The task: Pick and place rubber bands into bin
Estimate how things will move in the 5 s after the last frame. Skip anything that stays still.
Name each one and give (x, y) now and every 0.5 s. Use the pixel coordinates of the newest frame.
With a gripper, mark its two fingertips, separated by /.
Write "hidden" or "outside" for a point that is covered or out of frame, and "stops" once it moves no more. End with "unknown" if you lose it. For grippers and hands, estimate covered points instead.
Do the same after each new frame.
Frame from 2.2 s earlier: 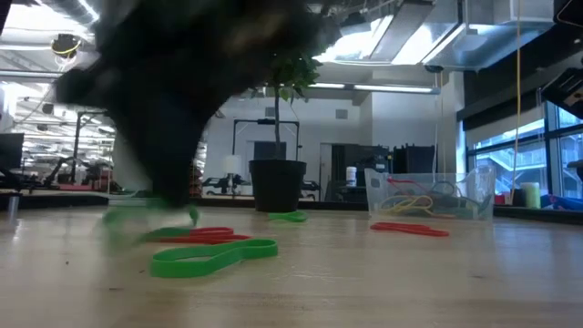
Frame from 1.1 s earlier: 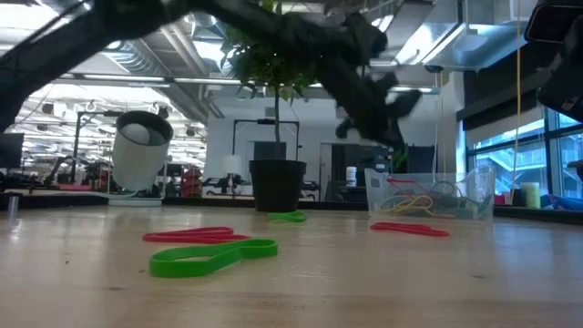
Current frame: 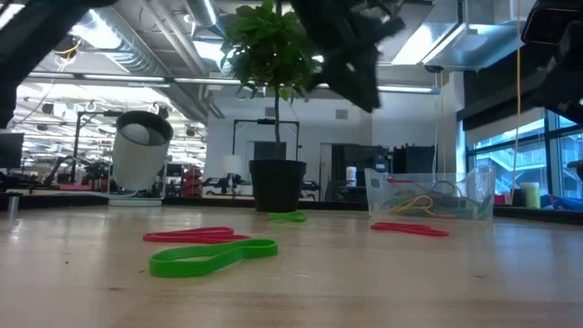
twisted green rubber band: (287, 217) (287, 217) (287, 217) (287, 217) (287, 217) (298, 217) stops
red rubber band: (409, 229) (409, 229) (409, 229) (409, 229) (409, 229) (409, 229) (409, 229) (409, 229) (409, 229) (385, 129) (429, 129)
robot's left gripper: (374, 112)/(380, 110) (354, 146)/(354, 146) (233, 143)/(233, 142) (166, 134)/(166, 133) (158, 133)/(158, 133) (159, 133)/(159, 133) (161, 128)/(161, 128) stops
robot's right gripper: (538, 101)/(538, 102) (515, 81)/(514, 82) (396, 100)/(396, 100) (287, 173)/(293, 175) (280, 225)/(290, 225) (314, 220)/(315, 220) (332, 151)/(333, 151) (375, 191)/(378, 190) (416, 246)/(416, 245) (382, 104)/(382, 105) (455, 98)/(455, 98)

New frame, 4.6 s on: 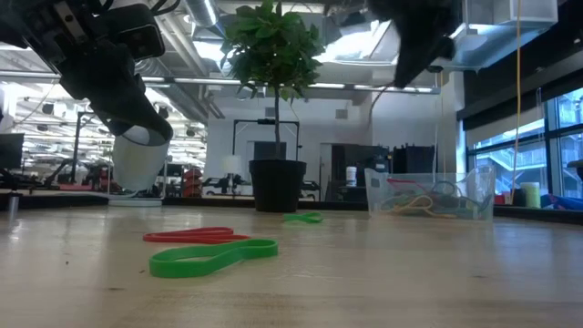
red rubber band: (379, 104) (442, 135) (446, 174) (448, 198) stops
red rubber band: hidden hidden hidden hidden hidden hidden hidden (38, 132) (283, 136) (399, 107) (418, 133)
robot's left gripper: (157, 126)/(157, 126) (162, 125)/(161, 125) (178, 124)/(178, 124) (170, 90)/(169, 89) (107, 72)/(92, 61) outside outside outside (300, 69)/(300, 69) (399, 57)/(399, 57) (413, 96)/(413, 96)
robot's right gripper: (396, 91)/(396, 91) (458, 114)/(458, 114) (466, 164)/(469, 164) (448, 134)/(455, 137) (484, 81)/(484, 83) (509, 68)/(509, 70) (527, 62)/(526, 65) (534, 58)/(533, 61) (534, 58)/(533, 62) (542, 44)/(541, 48) (509, 46)/(509, 50)

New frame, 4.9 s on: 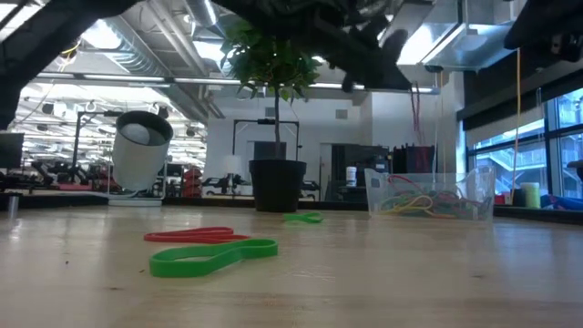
red rubber band: (418, 128) (418, 156) (417, 185) (417, 190) (417, 190) (414, 194) stops
wide green rubber band: (213, 258) (213, 258) (213, 258) (213, 258) (213, 258) (213, 258) (216, 257) (260, 251) (424, 146) (435, 141) (445, 159)
robot's left gripper: (412, 85)/(412, 85) (411, 141)/(415, 141) (399, 116)/(409, 111) (400, 93)/(401, 92) (319, 86)/(319, 86) (189, 76)/(188, 76) (134, 83)/(134, 83) (130, 82)/(130, 82) (171, 92)/(171, 92) (223, 97)/(223, 96) (306, 107)/(306, 107)
robot's right gripper: (510, 43)/(510, 47) (495, 53)/(496, 56) (489, 53)/(490, 56) (490, 53)/(490, 55) (454, 51)/(454, 52) (359, 154)/(356, 159) (243, 254)/(250, 247) (311, 265)/(311, 265) (424, 119)/(424, 119) (446, 104)/(446, 104) (451, 151)/(451, 151)

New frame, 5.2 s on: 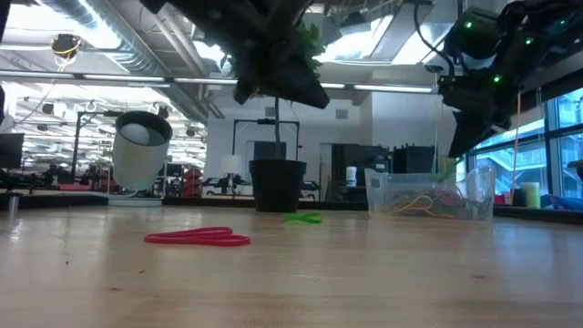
twisted green rubber band: (302, 218) (302, 218) (302, 218) (302, 218) (302, 218) (302, 218) (303, 218) (327, 192) (393, 108) (405, 162) (411, 176)
wide green rubber band: (448, 173) (451, 200) stops
robot's left gripper: (326, 106)/(326, 106) (330, 98)/(330, 98) (325, 101)/(325, 101) (302, 162)/(308, 160) (296, 208)/(295, 210) (294, 211)/(294, 211) (297, 212)/(297, 215) (346, 206)/(346, 206) (404, 84)/(404, 84) (425, 163)/(427, 163) (419, 121)/(431, 115)
robot's right gripper: (451, 159)/(453, 159) (448, 160)/(454, 161) (433, 118)/(438, 130) (438, 105)/(440, 115) (447, 99)/(449, 106) (536, 92)/(535, 93) (538, 73)/(538, 74) (538, 73)/(538, 74) (528, 62)/(527, 63) (523, 58)/(522, 59) (523, 58)/(523, 59)

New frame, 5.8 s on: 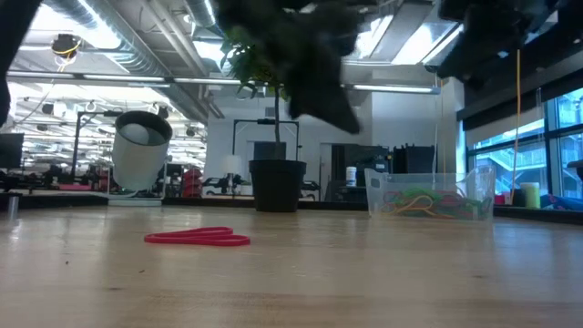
red rubber band: (197, 236) (200, 234) (202, 233) (205, 231) (296, 177) (366, 134) (398, 112) (396, 114) (423, 166) (428, 192) (428, 196)
robot's left gripper: (361, 135)/(361, 135) (231, 114)/(231, 114) (183, 115)/(183, 115) (186, 86)/(186, 86) (191, 79)/(191, 79) (164, 78)/(164, 78) (142, 83)/(142, 83) (143, 78)/(142, 77) (147, 83)/(147, 83) stops
robot's right gripper: (443, 72)/(443, 73) (356, 111)/(355, 112) (213, 187)/(222, 190) (232, 248)/(233, 247) (292, 144)/(292, 144) (375, 74)/(375, 74) (413, 63)/(413, 63) (409, 67)/(409, 67) (429, 136)/(429, 136) (421, 146)/(421, 146) (394, 102)/(394, 102)

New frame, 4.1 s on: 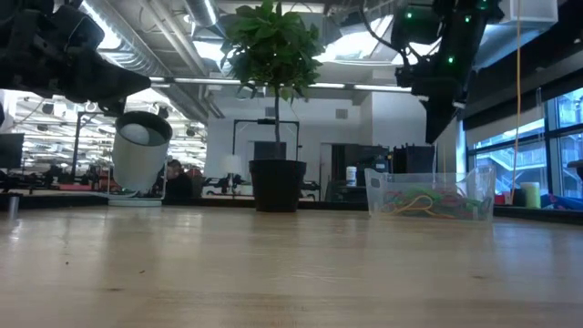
red rubber band: (428, 177) (428, 196) stops
robot's right gripper: (429, 144)/(429, 144) (416, 144)/(417, 144) (395, 101)/(395, 101) (430, 111)/(430, 112) (456, 70)/(456, 70) (488, 64)/(488, 64) stops

